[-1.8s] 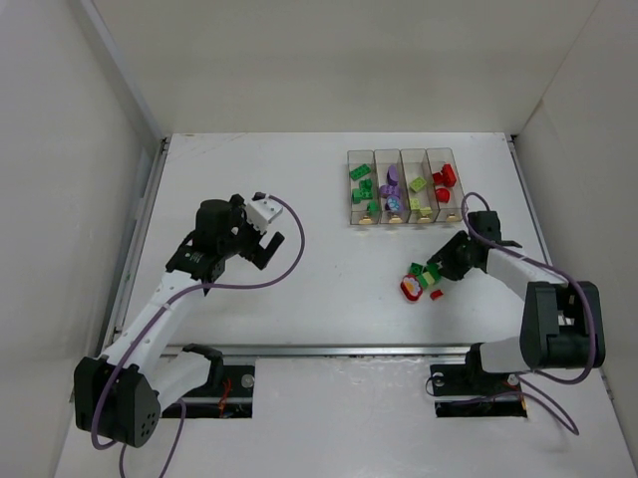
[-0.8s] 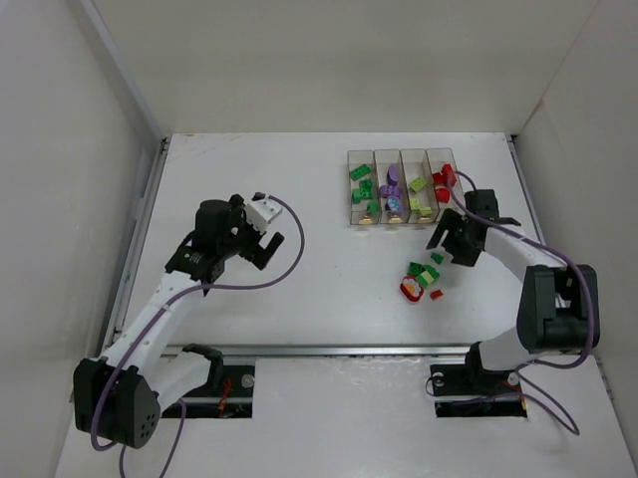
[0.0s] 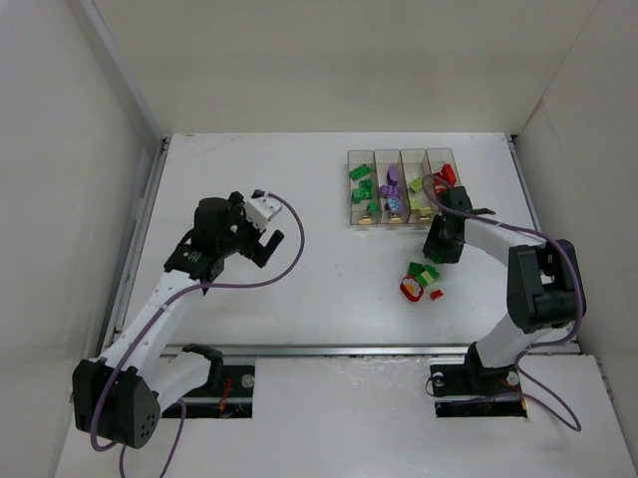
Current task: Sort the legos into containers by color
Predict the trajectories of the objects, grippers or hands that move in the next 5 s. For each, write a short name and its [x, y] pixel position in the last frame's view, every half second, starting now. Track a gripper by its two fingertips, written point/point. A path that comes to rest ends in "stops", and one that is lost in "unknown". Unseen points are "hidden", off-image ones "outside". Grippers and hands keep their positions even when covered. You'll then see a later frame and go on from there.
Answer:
small green brick: [437, 258] hidden hidden [368, 189] [368, 189] [368, 189] [368, 189] [368, 189] [368, 189] [368, 189] hidden
robot's left gripper: [249, 218]/[276, 244] [249, 218]/[276, 244] [248, 222]/[275, 245] [249, 209]/[277, 233] [260, 204]/[285, 231] [316, 214]/[332, 245] [311, 211]/[329, 241] [303, 218]/[321, 249] [300, 221]/[318, 253] [298, 220]/[318, 251] [289, 217]/[311, 246]
robot's right gripper: [428, 255]/[441, 261] [425, 252]/[436, 255] [367, 183]/[378, 184] [347, 174]/[377, 174] [412, 199]/[444, 206] [409, 257]/[440, 259] [396, 262]/[421, 258] [399, 272]/[419, 271] [402, 275]/[413, 275] [383, 212]/[394, 211] [366, 204]/[376, 203]

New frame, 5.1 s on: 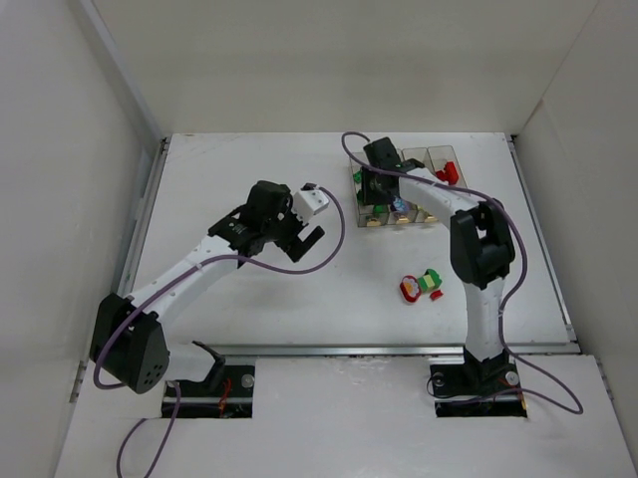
clear four-compartment container: [410, 186] [408, 186] [403, 186] [392, 175] [392, 175] [388, 177] [388, 176] [394, 178] [401, 183] stops
robot's left gripper: [287, 216]/[310, 245] [282, 213]/[305, 242] [282, 213]/[305, 242] [281, 210]/[304, 239] [279, 210]/[303, 240] [277, 211]/[301, 241] [275, 211]/[299, 241] [275, 211]/[299, 241] [275, 212]/[299, 241] [275, 212]/[299, 242] [289, 215]/[307, 249]
robot's right gripper: [365, 204]/[375, 203] [357, 207]/[367, 209] [350, 197]/[359, 200] [344, 180]/[364, 187] [358, 179]/[378, 184] [391, 168]/[409, 166] [394, 179]/[398, 178] [401, 186]/[401, 186] [395, 191]/[408, 191] [399, 179]/[431, 181] [431, 262]/[460, 280]

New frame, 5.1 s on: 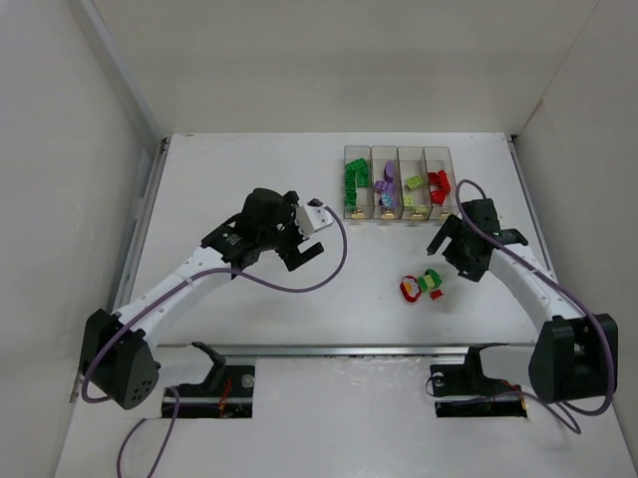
curved green brick: [434, 277] [429, 277] [403, 276] [401, 277] [401, 277] hidden [370, 220] [362, 220] hidden hidden hidden
lime brick: [429, 281] [425, 281] [406, 283] [404, 283] [404, 283] hidden [373, 230] [365, 230] stops
green brick: [423, 284] [420, 285] [405, 290] [405, 290] [405, 290] hidden hidden hidden hidden hidden hidden
red flower-print piece: [410, 289] [409, 291] [404, 303] [405, 303] [404, 302] [396, 289] [374, 250] [368, 249] [368, 250] [368, 252] [375, 250]
robot's left gripper: [294, 218]/[311, 252] [293, 217]/[311, 251] [295, 220]/[312, 254] [298, 222]/[313, 256] [297, 222]/[313, 256] [294, 221]/[312, 255] [305, 197]/[319, 240] [352, 194]/[353, 231] [362, 209]/[361, 232] [363, 214]/[362, 225] [357, 193]/[358, 196]
robot's right gripper: [431, 253]/[458, 272] [423, 262]/[442, 276] [387, 259]/[401, 268] [379, 252]/[411, 256] [390, 287]/[414, 288] [389, 283]/[400, 283] [366, 232]/[376, 225] [359, 234]/[369, 227] [359, 234]/[368, 228] [359, 236]/[369, 230] [372, 234]/[382, 230]

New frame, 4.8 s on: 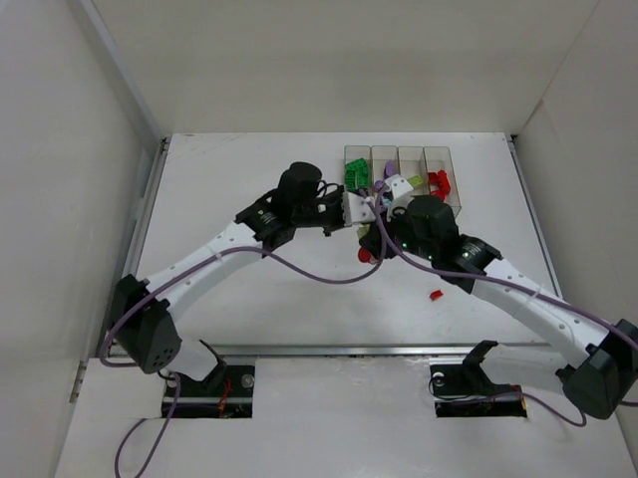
curved green brick: hidden [363, 175] [360, 170] [357, 177] [359, 183] [360, 185] [360, 185] [360, 186] stops
lime brick: [363, 232] hidden [385, 199] [389, 185] [380, 189] hidden hidden hidden hidden hidden hidden
green brick: hidden hidden hidden hidden hidden hidden hidden [372, 215] [362, 217] [352, 219] [354, 217]
red flower-print piece: [368, 254] [387, 243] [393, 222] [390, 207] [374, 213] [366, 218] [366, 224] [363, 228] [354, 228] [345, 228] [340, 231]
robot's left gripper: [362, 212]/[362, 215] [357, 175]/[359, 177] [349, 169]/[370, 190] [351, 164]/[365, 197] [355, 203]/[368, 228] [357, 209]/[367, 229] [361, 218]/[365, 224] [356, 223]/[360, 229] [341, 228]/[345, 236] [337, 226]/[340, 235] [336, 224]/[339, 234]
robot's right gripper: [360, 239]/[370, 233] [376, 230]/[386, 228] [383, 208]/[393, 206] [385, 190]/[396, 190] [368, 196]/[379, 198] [365, 198]/[376, 202] [362, 200]/[373, 204] [349, 204]/[382, 209] [359, 207]/[384, 206] [345, 220]/[363, 219] [347, 213]/[356, 214]

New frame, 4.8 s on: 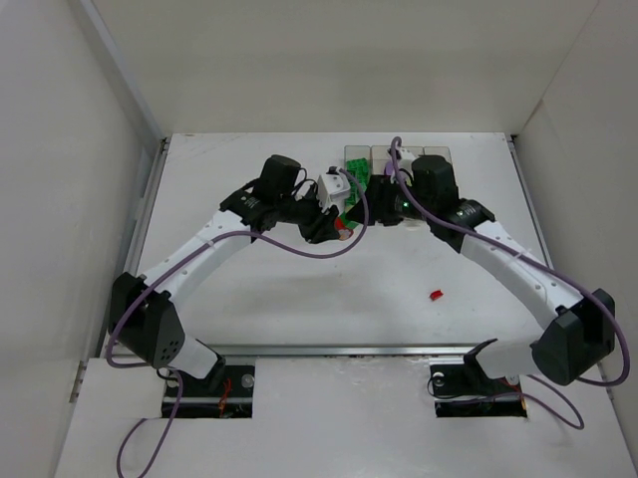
lime brick: hidden hidden [380, 204] hidden hidden hidden hidden hidden [412, 195] [408, 201] [404, 207]
green brick: [349, 219] [361, 214] [372, 210] hidden hidden hidden hidden hidden [403, 199] [399, 205] [393, 212]
red flower-print piece: [342, 228] [338, 236] [334, 244] [361, 228] [404, 198] [436, 178] [443, 180] [441, 186] hidden [439, 196] [439, 196]
robot's left gripper: [337, 225]/[340, 235] [336, 226]/[339, 235] [329, 239]/[333, 249] [330, 237]/[335, 246] [413, 168]/[418, 175] [432, 172]/[438, 179] [438, 181]/[444, 188] [430, 176]/[450, 198] [407, 175]/[417, 213] [388, 189]/[395, 232] [387, 196]/[395, 230]
robot's right gripper: [346, 215]/[361, 214] [350, 214]/[358, 215] [374, 203]/[382, 205] [399, 203]/[410, 206] [469, 176]/[481, 183] [497, 180]/[508, 187] [496, 179]/[508, 186] [497, 176]/[509, 183] [451, 162]/[462, 164] [401, 202]/[409, 200] [397, 209]/[405, 208]

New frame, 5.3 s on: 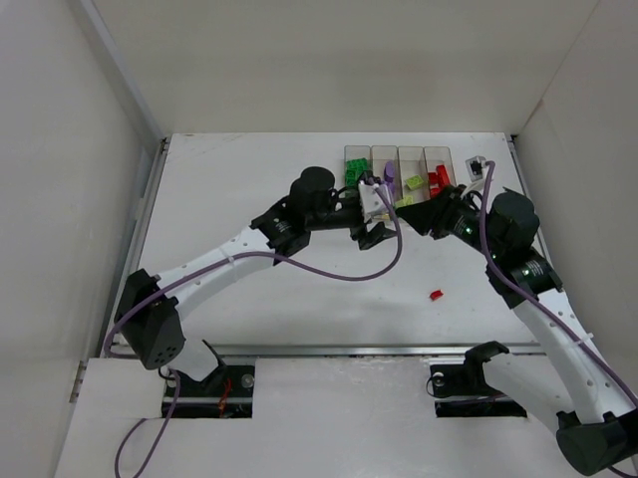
lime brick: [403, 207] [402, 207] [409, 197] [407, 179] [407, 176] [414, 178] [414, 175] stops
green brick: [392, 213] [390, 215] [368, 221] [347, 229] hidden hidden hidden [361, 198] stops
small red brick: [436, 295] [436, 295] [436, 295] [436, 295] [436, 295] [436, 295] [436, 295] [436, 295] [434, 293] [431, 290] [429, 280]
robot's left gripper: [391, 201]/[398, 231] [394, 205]/[399, 221] [391, 209]/[394, 220] [337, 222]/[342, 230] [319, 202]/[326, 209] [340, 180]/[347, 187] [344, 169]/[367, 187] [305, 141]/[338, 158] [240, 189]/[277, 202] [222, 209]/[261, 220] [223, 209]/[262, 219]
robot's right gripper: [397, 208]/[405, 207] [393, 209]/[401, 208] [396, 208]/[404, 208] [393, 171]/[402, 173] [409, 151]/[418, 155] [396, 163]/[421, 173] [411, 125]/[439, 132] [429, 189]/[460, 201] [427, 274]/[453, 293] [430, 286]/[438, 294] [430, 275]/[433, 277]

